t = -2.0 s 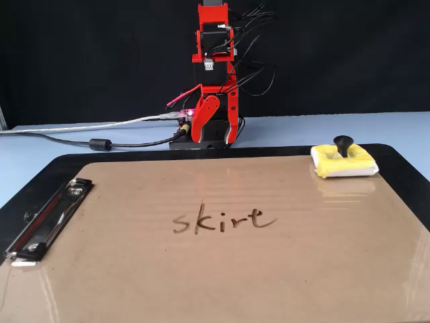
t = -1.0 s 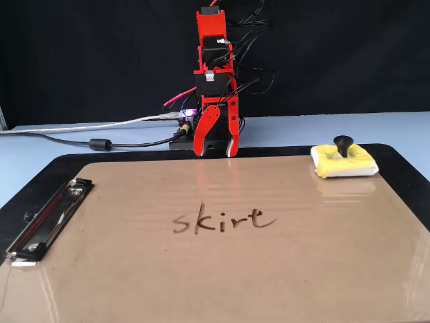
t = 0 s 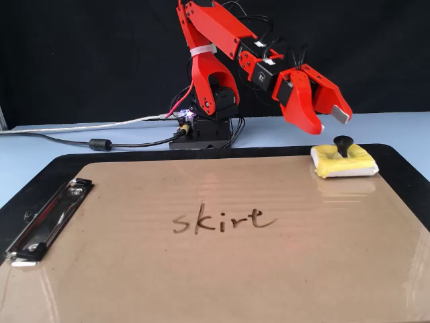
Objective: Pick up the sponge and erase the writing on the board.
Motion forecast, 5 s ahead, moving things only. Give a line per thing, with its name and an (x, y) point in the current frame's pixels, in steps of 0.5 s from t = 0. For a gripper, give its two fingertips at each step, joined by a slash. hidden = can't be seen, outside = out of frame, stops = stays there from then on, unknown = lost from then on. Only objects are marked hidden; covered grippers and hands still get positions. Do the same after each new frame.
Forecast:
yellow sponge with black knob: (344, 160) (344, 160) (345, 161) (345, 161) (345, 161) (344, 160) (344, 161) (339, 161) (294, 171) (257, 180) (225, 188)
red robot gripper: (320, 131)/(347, 121) (332, 142)/(353, 130) (343, 153)/(360, 139) (341, 161)/(357, 149) (335, 160)/(350, 147) (346, 159)/(359, 146) (347, 160)/(358, 150) (345, 161)/(354, 151) (297, 171)/(310, 164) (254, 181)/(268, 177) (216, 191)/(229, 189)

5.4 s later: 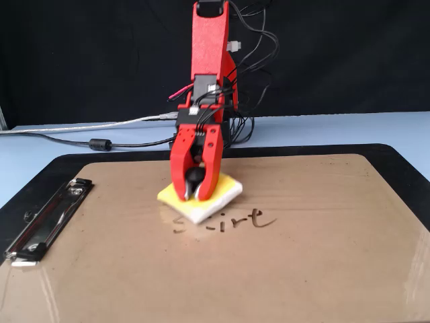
yellow sponge with black knob: (200, 194) (201, 203) (190, 205) (177, 203) (192, 195) (204, 189) (209, 199) (219, 216) (242, 214) (261, 211) (271, 213)
red robot gripper: (186, 199)/(198, 199) (188, 207)/(201, 207) (174, 210)/(187, 210) (159, 207)/(171, 208) (177, 200)/(189, 200) (192, 194)/(203, 194) (197, 205)/(209, 204) (208, 222)/(221, 221) (235, 221)/(248, 219) (257, 219)/(270, 217) (270, 223)/(283, 221)

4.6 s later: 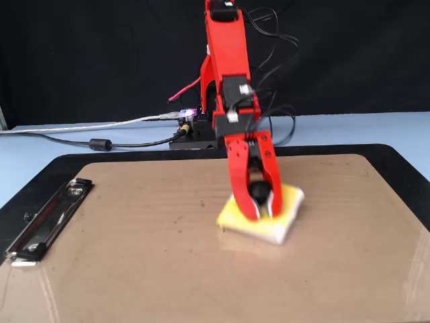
yellow sponge with black knob: (261, 211) (274, 213) (253, 201) (217, 210) (197, 198) (194, 183) (208, 181) (220, 192) (239, 203) (332, 161) (341, 156)
red robot gripper: (257, 218)/(271, 216) (273, 225)/(286, 222) (252, 211)/(264, 209) (210, 218)/(224, 218) (187, 205)/(200, 205) (182, 189)/(194, 189) (198, 187)/(210, 187) (212, 200)/(226, 200) (233, 213)/(247, 211) (336, 171)/(347, 164) (348, 164)/(358, 157)

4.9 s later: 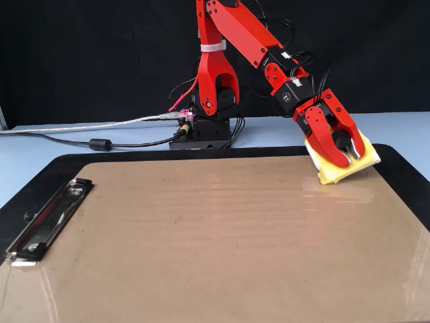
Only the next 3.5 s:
red robot gripper: (349, 165)/(359, 157) (345, 161)/(355, 153) (352, 162)/(361, 155) (355, 167)/(368, 157) (344, 151)/(364, 138) (294, 141)/(324, 130) (203, 135)/(238, 135) (183, 141)/(215, 142)

